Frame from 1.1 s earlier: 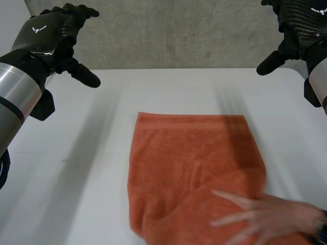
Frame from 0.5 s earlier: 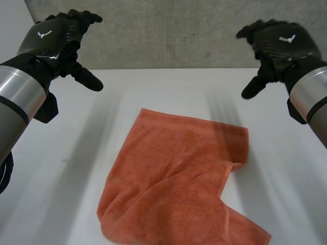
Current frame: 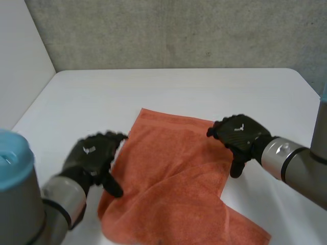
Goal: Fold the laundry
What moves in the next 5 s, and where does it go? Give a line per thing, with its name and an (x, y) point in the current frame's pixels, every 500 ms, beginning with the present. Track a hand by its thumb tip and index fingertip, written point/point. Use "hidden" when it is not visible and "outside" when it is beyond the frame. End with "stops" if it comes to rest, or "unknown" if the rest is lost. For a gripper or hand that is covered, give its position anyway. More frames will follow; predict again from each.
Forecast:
orange towel: (177, 184) (168, 167) (160, 151) (156, 145) (156, 145) (157, 123) (159, 49) (156, 90) (149, 119) (123, 102) (130, 115)
left robot hand: (120, 194)/(127, 137) (117, 163)/(126, 112) (115, 131)/(125, 87) (113, 152)/(121, 114) (112, 192)/(116, 160) (113, 167)/(115, 153) outside outside (99, 81)/(105, 67) (96, 18)/(98, 9) (81, 54)/(84, 43)
right robot hand: (235, 176)/(207, 134) (221, 159)/(204, 130) (208, 142)/(201, 125) (205, 142)/(200, 130) (208, 152)/(202, 139) (210, 152)/(203, 139) outside outside (227, 161)/(215, 116) (176, 201)/(174, 145) (250, 113)/(247, 102)

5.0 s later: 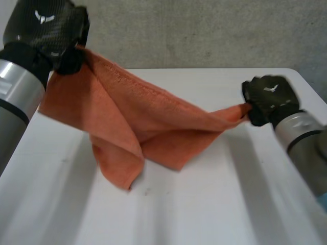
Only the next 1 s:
orange towel: (130, 115) (158, 117) (185, 83)
left robot hand: (81, 54)/(84, 43) (83, 77)/(88, 68) (81, 87)/(86, 75)
right robot hand: (250, 113)/(247, 102) (262, 89)/(256, 78) (257, 90)/(253, 78)

